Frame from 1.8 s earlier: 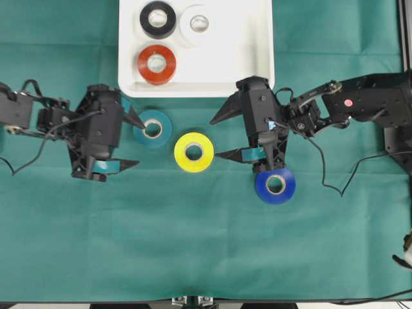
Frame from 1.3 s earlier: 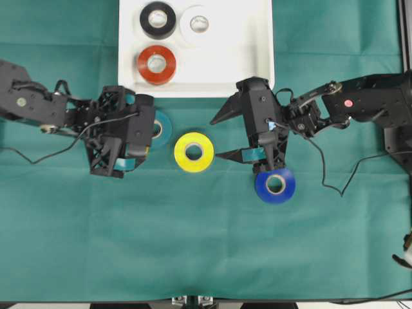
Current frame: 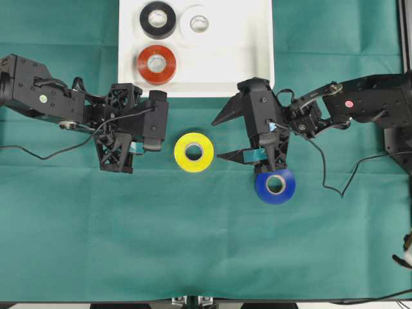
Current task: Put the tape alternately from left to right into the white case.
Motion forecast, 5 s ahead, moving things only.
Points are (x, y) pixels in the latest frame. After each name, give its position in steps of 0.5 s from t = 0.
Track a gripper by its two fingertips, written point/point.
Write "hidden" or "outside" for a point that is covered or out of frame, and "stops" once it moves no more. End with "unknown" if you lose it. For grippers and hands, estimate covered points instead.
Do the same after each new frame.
teal tape roll: (147, 127) (149, 124) (153, 119) (157, 113) (166, 100) (181, 77) (196, 53) (198, 56) (200, 59) stops
robot's left gripper: (148, 138)/(148, 141) (151, 136)/(150, 139) (153, 135)/(152, 138) (154, 137)/(153, 141) (165, 108)/(164, 112) (185, 82)/(185, 86) (198, 68)/(197, 72) (202, 67)/(201, 71) (205, 50)/(199, 86) (199, 65)/(191, 99) (181, 110)/(169, 144)

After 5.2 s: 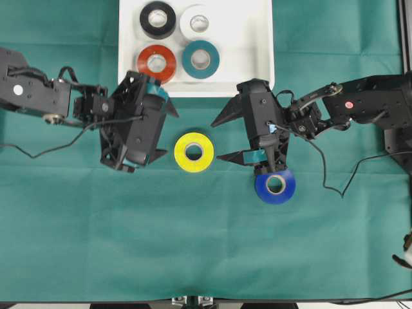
robot's left gripper: (177, 118)/(166, 152) (170, 139)/(159, 173) (157, 140)/(149, 175) stops
robot's right gripper: (220, 159)/(216, 124) (219, 159)/(215, 124) (219, 159)/(215, 124) (219, 159)/(215, 124) (216, 167)/(211, 132) (213, 168)/(208, 133) (215, 171)/(211, 136) (244, 175)/(243, 140) (265, 186)/(267, 152) (273, 189)/(277, 156) (275, 185)/(280, 153)

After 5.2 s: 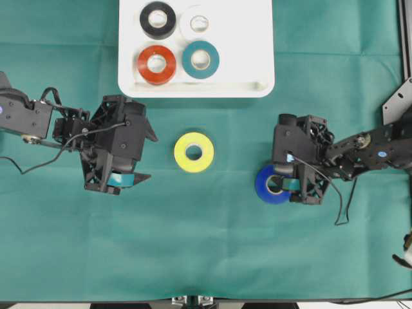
blue tape roll: (275, 185) (274, 182) (269, 183) (255, 154) (247, 82) (243, 37) (239, 25) (237, 17) (238, 18) (237, 21) (238, 21)
robot's right gripper: (273, 183)/(279, 152) (271, 178)/(277, 151) (267, 176)/(269, 164) (253, 147)/(256, 134) (247, 73)/(253, 61) (244, 29)/(251, 18) (238, 9)/outside (239, 9)/outside (240, 7)/outside (233, 14)/outside (226, 45)/(242, 14)

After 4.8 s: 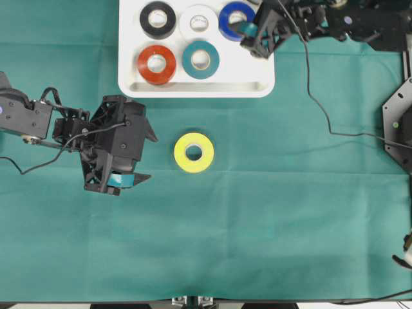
yellow tape roll: (194, 153) (194, 153) (194, 153) (194, 153) (194, 153) (194, 153) (194, 153) (194, 151) (194, 148) (203, 125) (211, 98)
robot's left gripper: (156, 141)/(149, 176) (157, 141)/(149, 176) (159, 141)/(151, 176) (161, 142)/(153, 176) (183, 149)/(176, 183) (193, 154)/(186, 187) (194, 153)/(188, 185) (192, 161)/(191, 166) (191, 162)/(191, 165) (201, 143)/(200, 145) (206, 119)/(205, 122)
robot's right gripper: (228, 26)/outside (232, 73)/(242, 40) (244, 104)/(249, 68) (244, 105)/(249, 69) (248, 107)/(252, 72) (248, 108)/(252, 72) (248, 108)/(252, 73) (248, 109)/(252, 74) (248, 109)/(252, 74) (248, 110)/(252, 75) (256, 117)/(258, 80)

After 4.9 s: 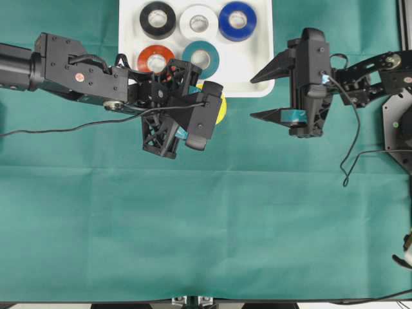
yellow tape roll: (207, 106) (226, 68) (243, 53) (241, 61) (239, 66) stops
robot's left gripper: (205, 121)/(204, 124) (224, 86)/(223, 89) (244, 68)/(243, 71) (243, 72)/(242, 75) (246, 56)/(238, 90) (223, 98)/(210, 131) (199, 131)/(183, 163) (176, 132)/(167, 167) (161, 129)/(157, 164) (154, 119)/(151, 154) (129, 97)/(128, 132)
robot's right gripper: (254, 117)/(256, 81) (257, 118)/(259, 82) (257, 119)/(258, 82) (257, 119)/(258, 82) (257, 119)/(259, 82) (257, 119)/(258, 82) (258, 120)/(259, 84) (260, 123)/(262, 87) (262, 124)/(263, 88) (263, 122)/(264, 86) (285, 121)/(285, 83)

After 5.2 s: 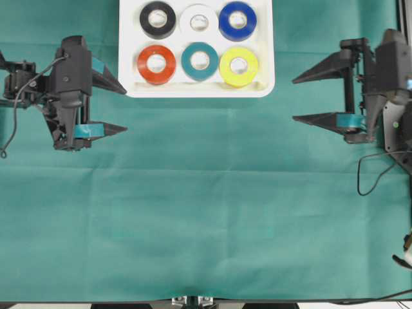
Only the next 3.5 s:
robot's left gripper: (126, 93)/(126, 130) (114, 91)/(114, 128) (94, 88)/(93, 125) (76, 85)/(75, 124) (62, 84)/(60, 123) (55, 83)/(53, 123) stops
robot's right gripper: (296, 120)/(296, 81) (318, 114)/(320, 75) (325, 115)/(326, 77) (327, 116)/(329, 79) (329, 117)/(331, 80) (331, 119)/(333, 83) stops

